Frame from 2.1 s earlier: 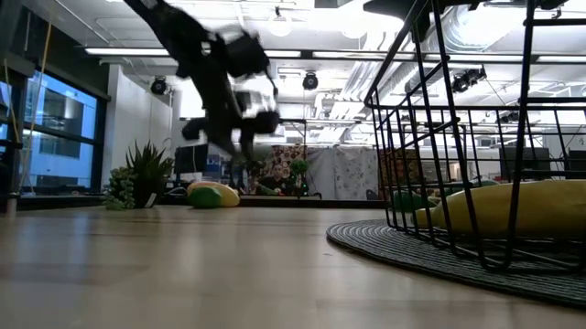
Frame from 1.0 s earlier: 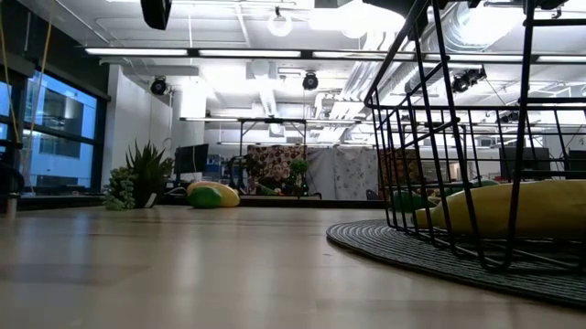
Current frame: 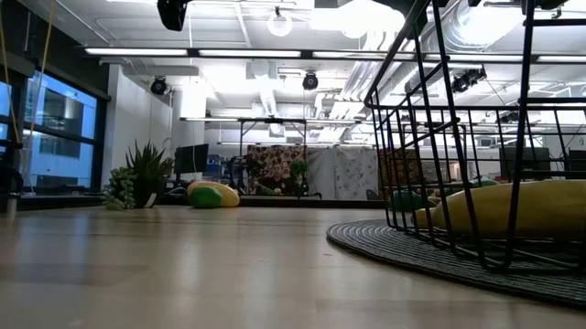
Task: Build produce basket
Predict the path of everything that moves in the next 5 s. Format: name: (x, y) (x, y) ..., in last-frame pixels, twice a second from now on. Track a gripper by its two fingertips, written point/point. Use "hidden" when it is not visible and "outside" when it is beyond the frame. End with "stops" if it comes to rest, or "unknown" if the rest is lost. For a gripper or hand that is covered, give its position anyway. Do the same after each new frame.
green cucumber: hidden hidden hidden (222, 0) (260, 4) (274, 4) (288, 5) (302, 5) (348, 12) (393, 25) (451, 23)
robot's left gripper: outside outside outside (245, 1)/outside (280, 13)/outside (308, 14)/outside (311, 16)/(315, 1) (310, 19)/outside (272, 3)/outside outside outside

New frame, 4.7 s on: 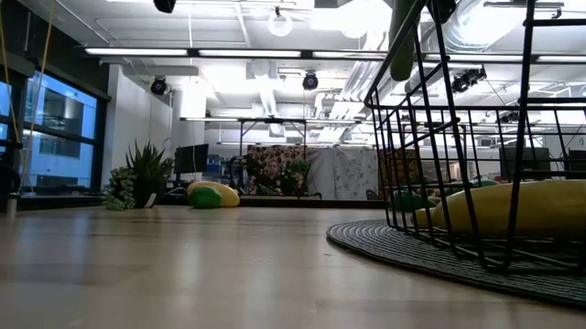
green cucumber: (405, 31) (483, 17) (560, 4) (575, 9) hidden hidden hidden hidden hidden hidden hidden
robot's right gripper: outside outside/(401, 2) outside outside/(582, 25) outside outside outside outside/(532, 101) outside/(424, 50) outside/(380, 23) outside/(379, 23)

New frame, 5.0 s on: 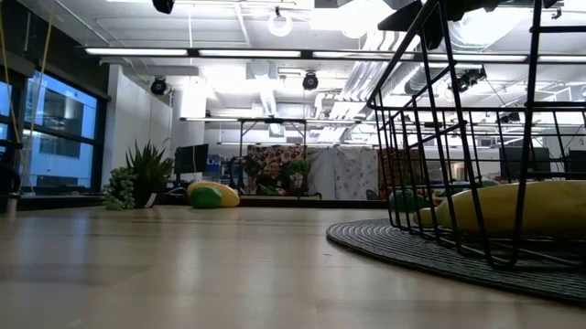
robot's right gripper: outside/(379, 23) (380, 1)/(379, 27) (380, 12)/(382, 36) (438, 104)/(463, 112) (450, 135)/(479, 142) (452, 138)/(481, 144) (447, 137)/(490, 145) (456, 163)/(504, 165) (455, 194)/(505, 191) (456, 210)/(505, 205) (461, 210)/(501, 204)

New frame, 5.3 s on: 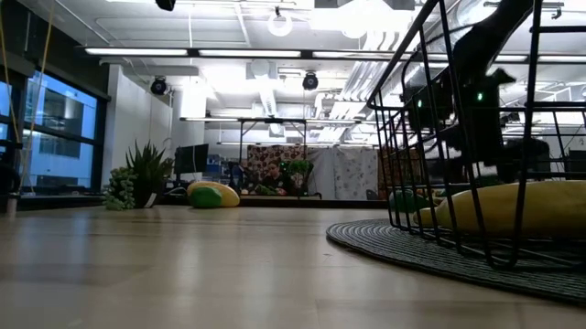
dark green vegetable: (472, 188) (440, 85) (421, 38) (405, 0) hidden hidden hidden hidden hidden hidden hidden
robot's right gripper: (462, 203)/(497, 196) (416, 87)/(428, 103) outside/(383, 1) outside outside outside outside outside outside outside outside

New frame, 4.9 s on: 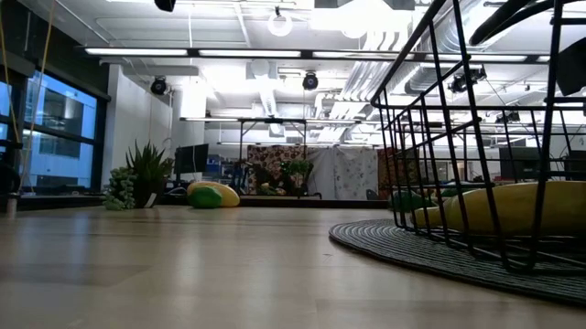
robot's right gripper: outside outside outside outside outside/(574, 64) (459, 3)/(453, 58) (399, 6)/(404, 49) outside/(398, 24) outside/(398, 23) outside/(399, 26) outside/(399, 27)

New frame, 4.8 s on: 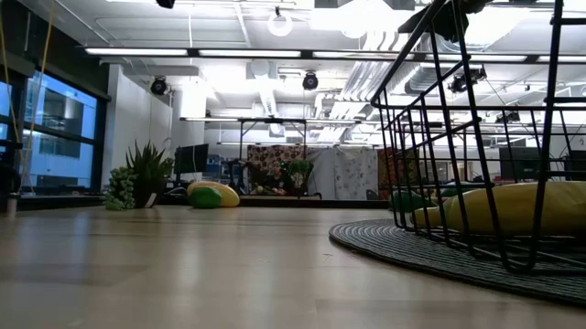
orange fruit: hidden hidden hidden hidden hidden hidden (2, 198) (4, 199) (10, 199) (18, 197) (26, 195)
robot's left gripper: outside outside outside outside outside (15, 215)/outside (69, 219)/outside (72, 225)/outside (96, 222)/outside (86, 222)/outside (105, 202)/(11, 200)
robot's right gripper: outside/(399, 27) outside/(399, 27) outside/(399, 27) outside/(400, 31) (404, 7)/(403, 40) (404, 9)/(404, 43) stops

